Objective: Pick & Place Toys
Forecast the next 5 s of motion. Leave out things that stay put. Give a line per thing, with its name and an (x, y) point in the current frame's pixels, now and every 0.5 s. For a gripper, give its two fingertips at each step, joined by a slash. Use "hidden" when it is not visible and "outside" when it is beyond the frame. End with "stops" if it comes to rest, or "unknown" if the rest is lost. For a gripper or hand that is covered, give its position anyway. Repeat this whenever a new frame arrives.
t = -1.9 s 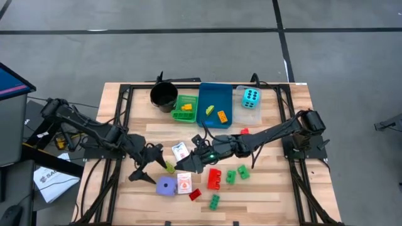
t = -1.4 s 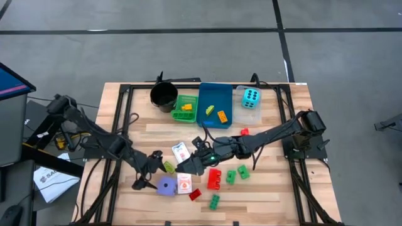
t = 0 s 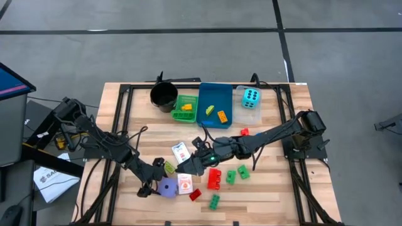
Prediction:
purple foam die: (167, 188) (167, 190) (168, 193) (169, 193) (170, 186) (170, 176) (174, 162) (188, 130) (216, 135) (246, 150) (254, 147)
green brick: (243, 172) (243, 172) (243, 172) (243, 172) (243, 172) (243, 172) (243, 172) (243, 172) (247, 175) (252, 179) (253, 180)
robot's left gripper: (167, 178)/(161, 195) (167, 182)/(159, 198) (168, 185)/(160, 200) (167, 186)/(161, 199) (166, 187)/(162, 199) (165, 180)/(160, 192) (170, 153)/(167, 164) (181, 120)/(180, 127) (186, 112)/(184, 117) (176, 109)/(174, 113) (176, 115)/(175, 119)
robot's right gripper: (175, 171)/(177, 167) (175, 171)/(177, 167) (175, 171)/(177, 167) (175, 171)/(177, 167) (175, 171)/(177, 167) (173, 169)/(174, 165) (183, 143)/(186, 134) (210, 109)/(215, 97) (216, 119)/(222, 106) (203, 139)/(210, 128) (230, 138)/(240, 130)

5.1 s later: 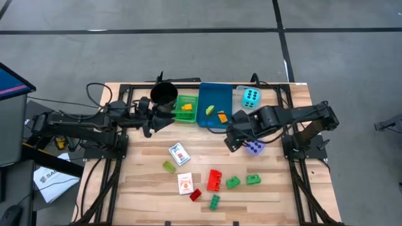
robot's right gripper: (234, 139)/(244, 131) (236, 139)/(248, 133) (242, 148)/(256, 138) (248, 153)/(262, 141) (247, 153)/(259, 141) (246, 149)/(258, 136) (246, 146)/(257, 134) (252, 153)/(264, 140) (251, 154)/(262, 142) (255, 152)/(266, 140) (255, 146)/(265, 134)

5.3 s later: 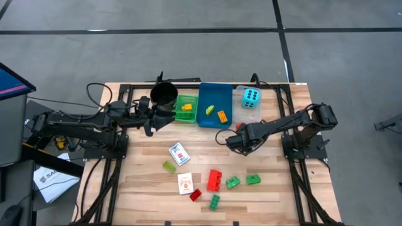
robot's left gripper: (176, 114)/(175, 118) (176, 114)/(175, 118) (176, 114)/(175, 119) (176, 114)/(175, 119) (176, 114)/(175, 119) (177, 117)/(175, 122) (177, 120)/(175, 125) (176, 126)/(173, 131) stops
robot's right gripper: (249, 143)/(259, 131) (251, 140)/(262, 128) (251, 139)/(262, 130) (254, 138)/(264, 131) (250, 126)/(257, 122) (242, 131)/(252, 125) (242, 131)/(258, 127) (245, 132)/(262, 132) (248, 138)/(265, 138) (244, 134)/(261, 134) (244, 130)/(260, 131)

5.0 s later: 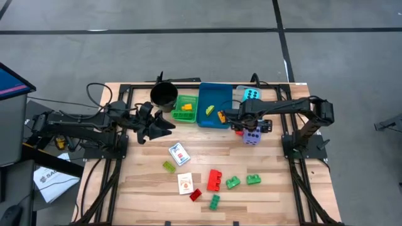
robot's right gripper: (244, 130)/(260, 131) (248, 137)/(264, 138) (248, 137)/(264, 137) (250, 138)/(265, 138) (251, 136)/(263, 137) (248, 128)/(257, 128) (249, 121)/(253, 121) (241, 129)/(258, 132) (240, 134)/(253, 136) (223, 143)/(237, 143) (215, 165)/(229, 165)

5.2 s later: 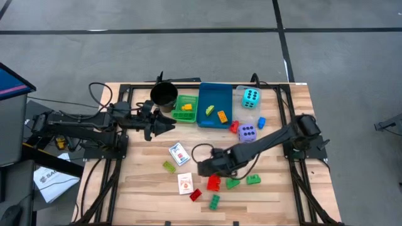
robot's right gripper: (202, 174)/(215, 175) (192, 177)/(204, 180) (194, 174)/(206, 176) (204, 177)/(217, 177) (207, 178)/(220, 178) (209, 175)/(222, 175) (208, 174)/(221, 174) (205, 177)/(218, 177) stops

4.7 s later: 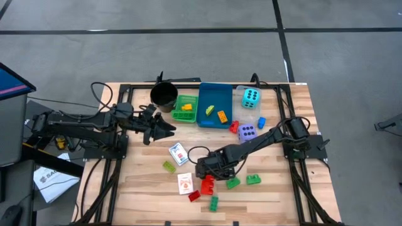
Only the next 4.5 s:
large red block: (208, 184) (207, 184) (204, 187) (206, 185) (218, 157) (220, 120) (205, 103) (192, 102) (189, 103) (185, 103)
robot's left gripper: (176, 129)/(175, 134) (176, 129)/(175, 134) (176, 130)/(175, 135) (176, 130)/(175, 135) (176, 129)/(175, 134) (175, 109)/(176, 113) (169, 96)/(170, 97) (161, 107)/(164, 110) (169, 108)/(173, 111) (170, 106)/(173, 109)
robot's right gripper: (203, 179)/(216, 179) (201, 179)/(214, 180) (198, 185)/(211, 186) (199, 182)/(210, 182) (207, 158)/(218, 159) (219, 114)/(229, 110) (197, 99)/(206, 93) (184, 96)/(192, 93) (182, 95)/(189, 94) (181, 99)/(188, 97)

